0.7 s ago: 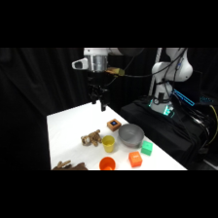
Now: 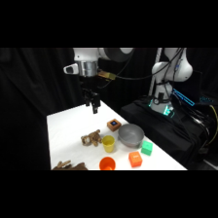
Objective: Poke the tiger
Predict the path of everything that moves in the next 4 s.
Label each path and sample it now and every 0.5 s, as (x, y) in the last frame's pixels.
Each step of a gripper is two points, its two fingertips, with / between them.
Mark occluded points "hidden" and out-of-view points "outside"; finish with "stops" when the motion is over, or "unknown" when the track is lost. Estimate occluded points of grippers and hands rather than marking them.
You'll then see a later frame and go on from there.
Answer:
black robot gripper: (88, 106)/(95, 113) (86, 112)/(90, 117) (87, 120)/(89, 123) (91, 128)/(92, 130) (93, 134)/(94, 135) (93, 136)/(94, 138) (92, 131)/(93, 132) (92, 120)/(94, 122) (96, 112)/(102, 117)

